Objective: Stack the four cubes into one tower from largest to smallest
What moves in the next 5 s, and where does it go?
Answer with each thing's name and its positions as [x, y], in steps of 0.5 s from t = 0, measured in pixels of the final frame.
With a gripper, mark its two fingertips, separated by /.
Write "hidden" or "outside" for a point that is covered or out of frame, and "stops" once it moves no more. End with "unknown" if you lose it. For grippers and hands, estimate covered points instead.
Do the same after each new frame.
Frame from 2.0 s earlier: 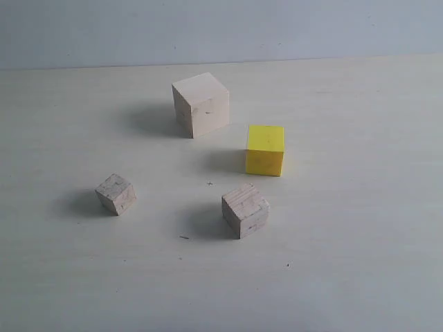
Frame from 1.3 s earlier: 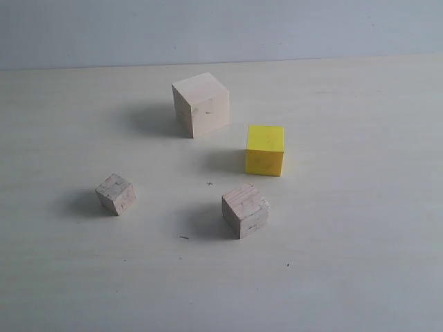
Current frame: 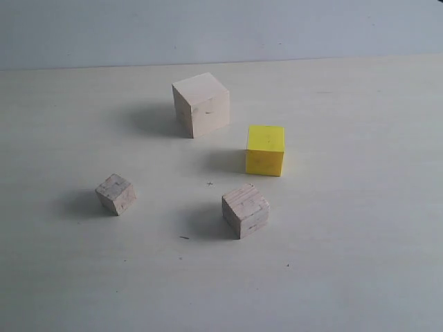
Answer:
robot's right gripper: outside [393, 28]/[393, 28] [300, 40]/[300, 40] [270, 47]/[270, 47] [222, 49]/[223, 49] [217, 62]/[217, 62] [215, 64]/[215, 64] [209, 76]/[209, 76] [208, 88]/[208, 88] [212, 84]/[213, 84] [223, 57]/[223, 57]

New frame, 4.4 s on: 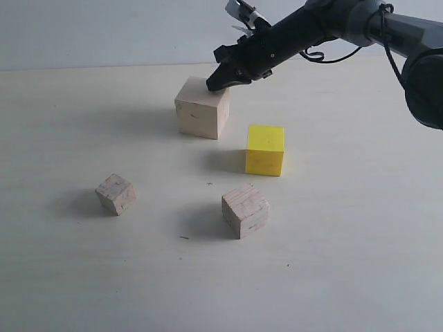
large pale wooden cube: [203, 107] [203, 107] [203, 107] [197, 118] [191, 129] [187, 136] stops
robot's right gripper: [211, 88]/[211, 88] [221, 58]/[221, 58] [223, 78]/[223, 78] [207, 86]/[207, 86] [201, 113]/[201, 113] [195, 116]/[195, 116] [196, 101]/[197, 101] [172, 78]/[172, 78] [191, 11]/[192, 11] [229, 4]/[229, 4] outside

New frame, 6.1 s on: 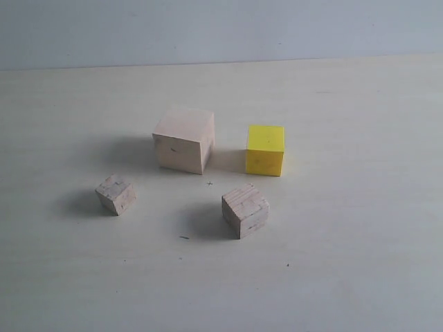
robot's left gripper: outside outside outside [24, 47]/[24, 47] [75, 68]/[75, 68] [124, 107]/[125, 107] [154, 132]/[155, 132] [156, 143]/[157, 143] [132, 111]/[132, 111] [120, 76]/[120, 76] [115, 80]/[115, 80]
robot's right gripper: outside outside outside [285, 56]/[285, 56] [287, 70]/[288, 70] [306, 99]/[306, 99] [306, 99]/[307, 99] [306, 99]/[307, 99] [303, 88]/[303, 88] [268, 139]/[297, 125] [258, 136]/[280, 111]

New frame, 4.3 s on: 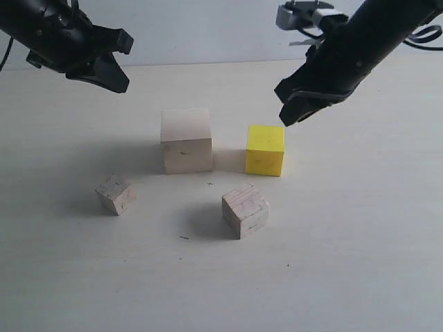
yellow cube: [265, 150] [265, 150] [265, 150] [265, 150] [265, 150] [265, 146] [252, 136] [221, 119] [194, 106] [190, 107] [187, 109]
robot's left gripper: [125, 88]/[125, 88] [116, 72]/[116, 72] [113, 98]/[114, 98] [112, 100]/[113, 100] [109, 94]/[109, 94] [105, 97]/[105, 97] [104, 99]/[104, 99] [95, 101]/[95, 100] [90, 98]/[91, 98] stops
robot's right gripper: [283, 121]/[295, 117] [257, 132]/[285, 111] [260, 131]/[279, 100] [256, 141]/[260, 101] [257, 157]/[261, 119] [258, 161]/[261, 130] [254, 123]/[257, 89] [205, 79]/[204, 44] [189, 115]/[184, 81] [177, 118]/[173, 83] [181, 119]/[179, 84]

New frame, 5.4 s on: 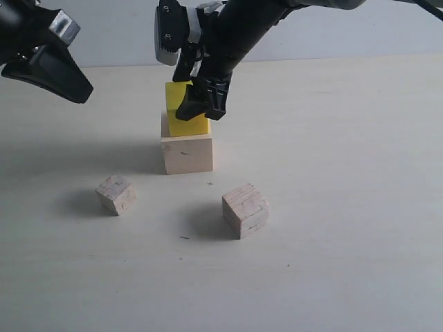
robot's left gripper: [89, 98]/[90, 98] [89, 98]/[90, 98] [89, 98]/[89, 98] [106, 104]/[106, 104] [131, 134]/[132, 134] [145, 117]/[145, 117] [158, 124]/[158, 124] [165, 127]/[165, 126] [165, 137]/[165, 137] [166, 138]/[166, 138] [163, 125]/[163, 125]
robot's right gripper: [181, 118]/[179, 84] [177, 119]/[176, 82] [174, 102]/[176, 64] [214, 19]/[214, 18] [269, 60]/[270, 60] [275, 73]/[275, 73] [276, 60]/[277, 60] [277, 58]/[277, 58] [279, 52]/[279, 52] stops

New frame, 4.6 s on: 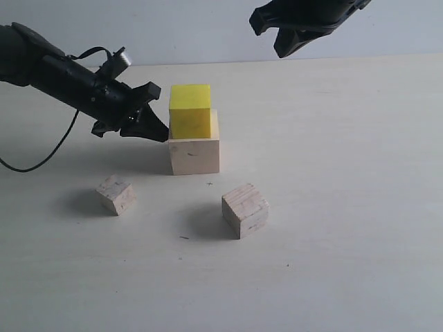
medium wood-grain cube: [245, 210] [245, 210] [245, 210] [245, 210] [245, 210] [245, 210] [245, 210] [245, 210] [241, 211] [237, 211] [235, 212]
robot's left gripper: [166, 138]/[166, 138] [155, 110]/[155, 110] [91, 61]/[92, 61] [70, 141]/[70, 141] [62, 128]/[63, 128] [64, 129]/[64, 129] stops
robot's right gripper: [279, 52]/[279, 52] [279, 54]/[280, 54] [300, 59]/[300, 59] [266, 159]/[269, 157] [234, 190]/[270, 170] [235, 197]/[271, 178] [228, 199]/[264, 182] [226, 213]/[262, 198] [226, 214]/[263, 198] [224, 217]/[266, 198] [220, 218]/[261, 199]

